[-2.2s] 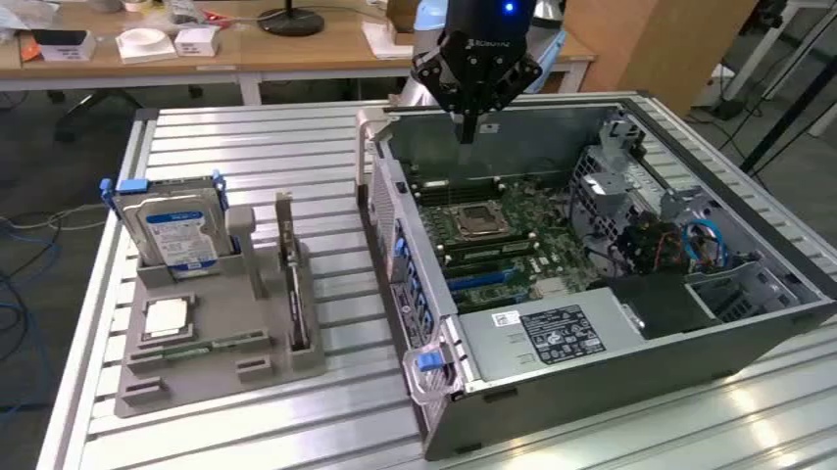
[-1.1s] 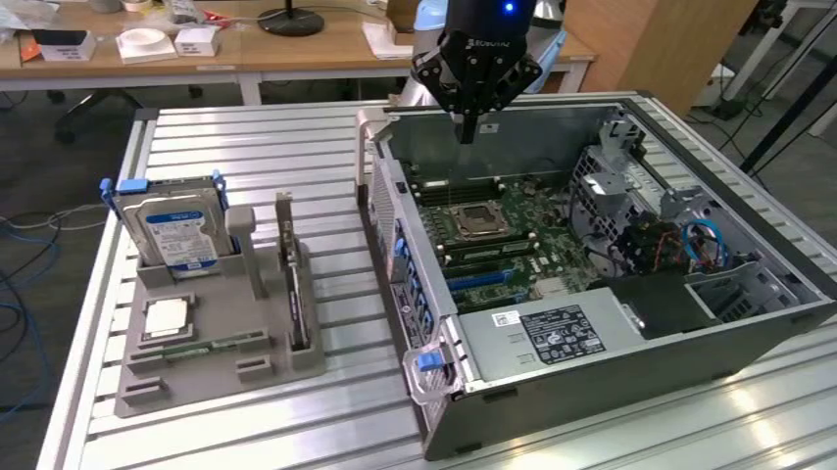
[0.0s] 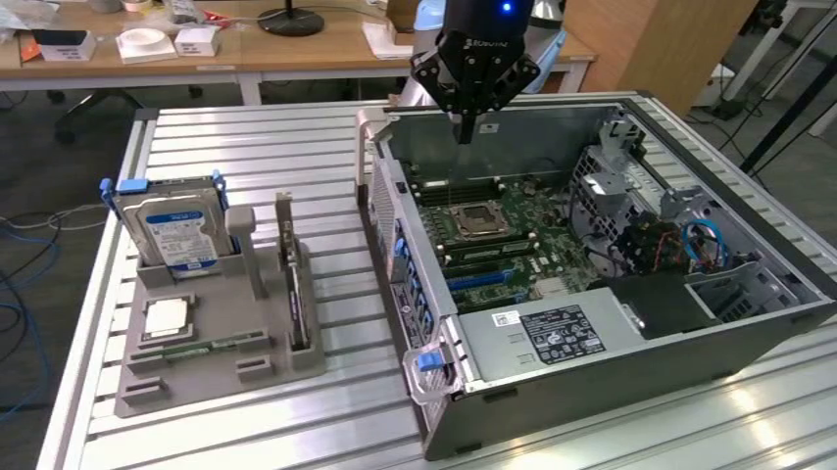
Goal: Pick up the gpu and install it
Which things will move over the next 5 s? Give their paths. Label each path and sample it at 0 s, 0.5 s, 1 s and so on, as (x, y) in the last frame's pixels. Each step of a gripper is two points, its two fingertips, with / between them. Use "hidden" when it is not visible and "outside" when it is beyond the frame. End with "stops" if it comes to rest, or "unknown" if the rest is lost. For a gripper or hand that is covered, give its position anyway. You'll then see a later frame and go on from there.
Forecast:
gripper: (460, 141)/(460, 141) (459, 142)/(459, 142) (457, 142)/(457, 142) (457, 142)/(456, 142) (455, 142)/(455, 142) (453, 142)/(452, 142) (450, 143)/(450, 143) (447, 143)/(447, 143) (443, 143)/(442, 143) stops

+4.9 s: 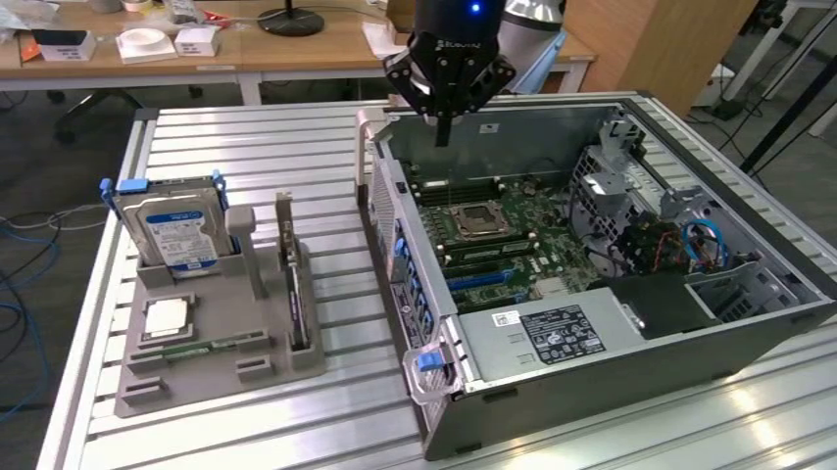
gripper: (438, 144)/(438, 144) (436, 144)/(435, 144) (433, 144)/(432, 144) (430, 144)/(430, 145) (427, 145)/(427, 145) (424, 145)/(423, 145) (421, 145)/(421, 145) (419, 146)/(419, 146) (417, 146)/(416, 146) stops

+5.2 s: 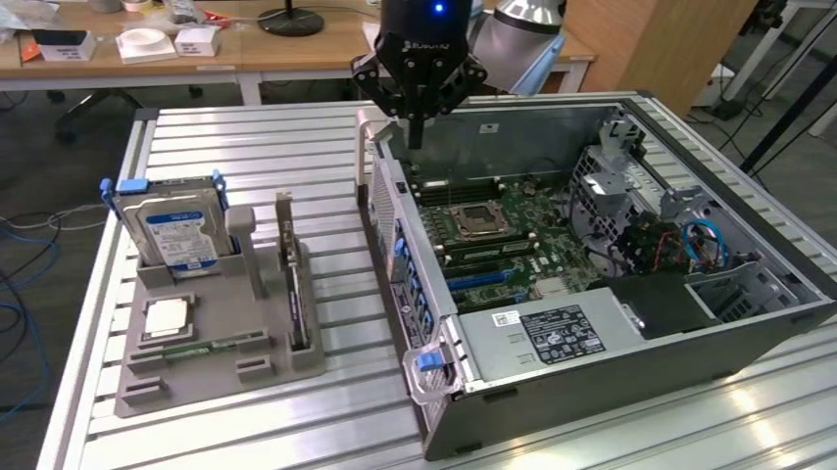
gripper: (412, 147)/(411, 147) (410, 147)/(410, 147) (409, 147)/(408, 147) (409, 147)/(408, 147) (408, 147)/(408, 147) (404, 147)/(403, 147) (398, 148)/(398, 148) (394, 148)/(394, 148) stops

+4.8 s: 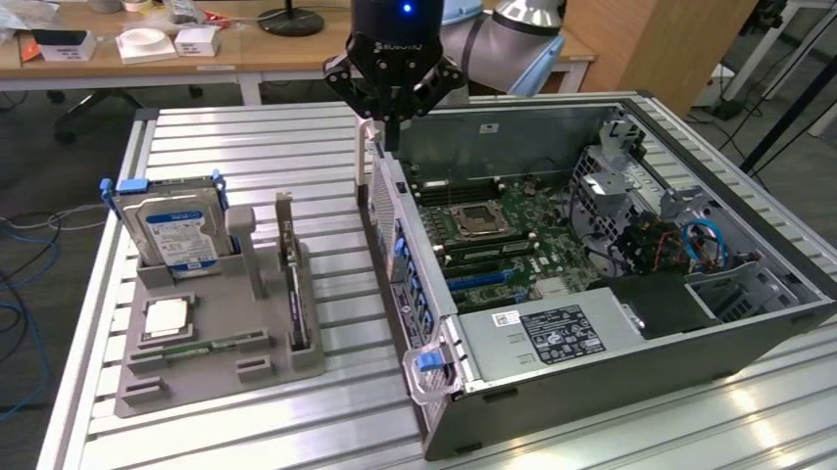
gripper: (389, 149)/(389, 149) (386, 149)/(386, 149) (383, 150)/(383, 150) (379, 151)/(378, 151) (371, 152)/(371, 152) (360, 154)/(359, 154) (348, 155)/(348, 155) (337, 156)/(336, 156) (325, 157)/(325, 157) (314, 159)/(313, 159) (303, 160)/(302, 161)

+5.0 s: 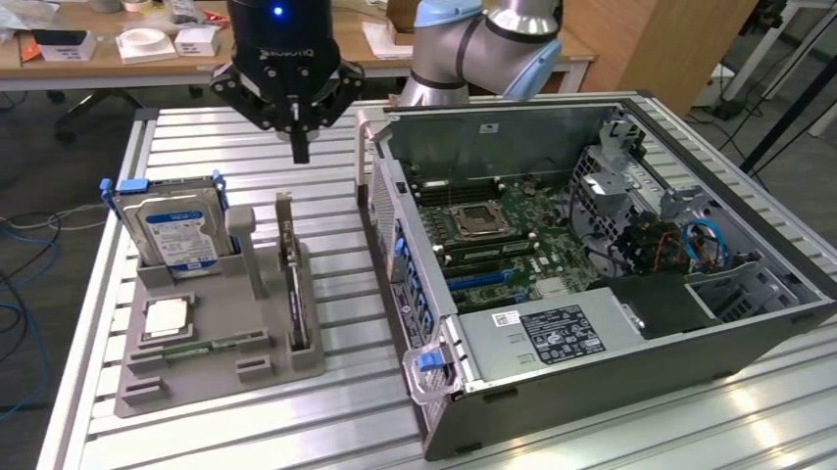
gripper: (303, 160)/(302, 161) (293, 163)/(293, 163) (283, 165)/(282, 165) (275, 167)/(274, 167) (272, 168)/(271, 168) (272, 168)/(271, 168) (272, 168)/(271, 168) (275, 168)/(268, 168) (284, 167)/(258, 168) (291, 166)/(251, 168) (291, 166)/(251, 168)

